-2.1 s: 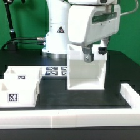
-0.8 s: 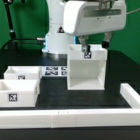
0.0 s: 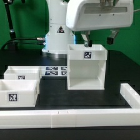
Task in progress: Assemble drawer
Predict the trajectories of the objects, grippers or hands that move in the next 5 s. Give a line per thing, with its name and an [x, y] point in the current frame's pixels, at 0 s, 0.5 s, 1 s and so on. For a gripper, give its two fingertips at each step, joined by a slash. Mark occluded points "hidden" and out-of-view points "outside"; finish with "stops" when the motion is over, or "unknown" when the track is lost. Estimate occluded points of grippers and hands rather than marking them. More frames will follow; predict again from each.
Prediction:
white drawer cabinet: [87, 67] [87, 67] [87, 67] [87, 67] [86, 68] [83, 72] [83, 81] [88, 83] [86, 83] [94, 82] [101, 81]
robot gripper: [89, 47]/[110, 44] [92, 47]/[114, 45] [94, 51]/[111, 50] [99, 52]/[106, 52] [100, 52]/[104, 52] [98, 55]/[102, 54] [101, 62]/[105, 61] [106, 64]/[112, 64] [107, 66]/[113, 67] [111, 65]/[116, 67] [115, 65]/[119, 68]

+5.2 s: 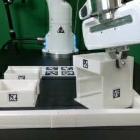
white drawer cabinet: [105, 81] [110, 81] [114, 83] [116, 85] stops
robot gripper: [117, 65]/[120, 68] [119, 66]/[121, 69] [121, 69]/[123, 72] [123, 71]/[127, 75] [122, 71]/[130, 77] [121, 70]/[134, 78] [115, 62]/[131, 66] [100, 52]/[121, 49] [72, 50]/[103, 44] [64, 52]/[96, 46] [47, 56]/[77, 54]

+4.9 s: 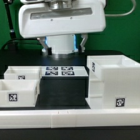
white drawer with knob: [17, 93] [17, 93] [17, 93] [17, 93] [17, 93] [17, 93] [17, 93] [17, 93] [16, 92] [16, 92] [18, 86]
robot gripper: [50, 55]/[80, 52] [33, 64]/[65, 62] [32, 65]/[62, 64] [22, 78]/[50, 77] [20, 82]/[49, 81] [21, 88]/[49, 88] [22, 92]/[50, 92] [25, 92]/[46, 92] [29, 92]/[42, 92] [32, 92]/[39, 92] [36, 86]/[41, 86]

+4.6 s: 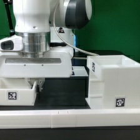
white drawer with knob: [16, 92] [19, 85] [28, 90] [31, 92] [44, 92] [54, 95] [57, 97] [64, 98] [70, 99] [75, 100] [78, 100]
robot gripper: [33, 92]/[38, 92] [37, 84]/[42, 84] [41, 87]/[45, 85] [39, 88]/[43, 86] [43, 89]/[44, 86] [46, 93]/[46, 89] [47, 95]/[48, 92] [54, 96]/[54, 93] [59, 98]/[60, 94] [64, 99]/[64, 95] [67, 99]/[67, 95]

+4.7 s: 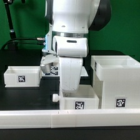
white drawer with knob: [78, 100] [78, 100] [77, 100] [77, 101] [76, 101] [77, 100] [77, 100] [78, 100] [79, 100] [80, 100] [81, 100]

